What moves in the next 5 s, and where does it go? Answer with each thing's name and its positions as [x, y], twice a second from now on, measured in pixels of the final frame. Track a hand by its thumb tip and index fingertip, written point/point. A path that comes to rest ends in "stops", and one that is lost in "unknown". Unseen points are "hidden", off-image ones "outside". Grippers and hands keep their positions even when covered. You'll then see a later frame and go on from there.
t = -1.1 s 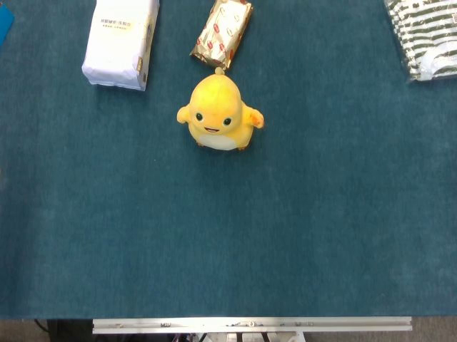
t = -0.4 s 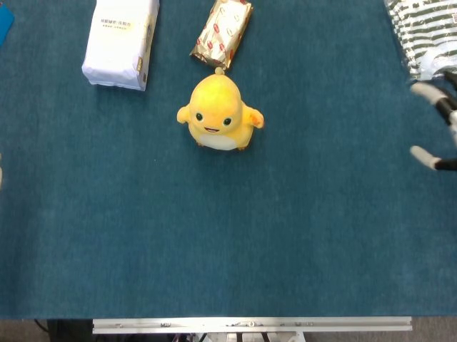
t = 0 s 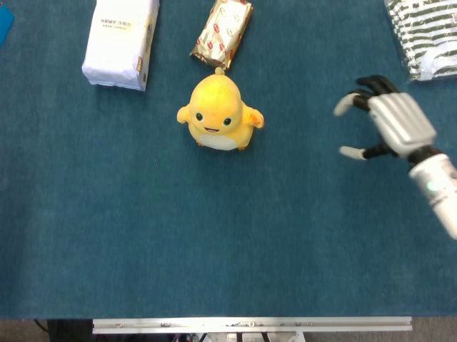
yellow plush dinosaur toy: [218, 114] [218, 114] [218, 114] [218, 114] [218, 113] [217, 113] [218, 113] [221, 117] [226, 119] [229, 120] [230, 120]
five-fingered robot hand: [341, 150]/[336, 113] [295, 130]/[290, 103] [268, 128]/[263, 105] [259, 132]/[255, 105] [257, 125]/[253, 107] [255, 121]/[250, 107] [255, 122]/[247, 105] [257, 118]/[252, 112] [263, 132]/[252, 107] [287, 141]/[271, 92] [350, 137]/[341, 84]

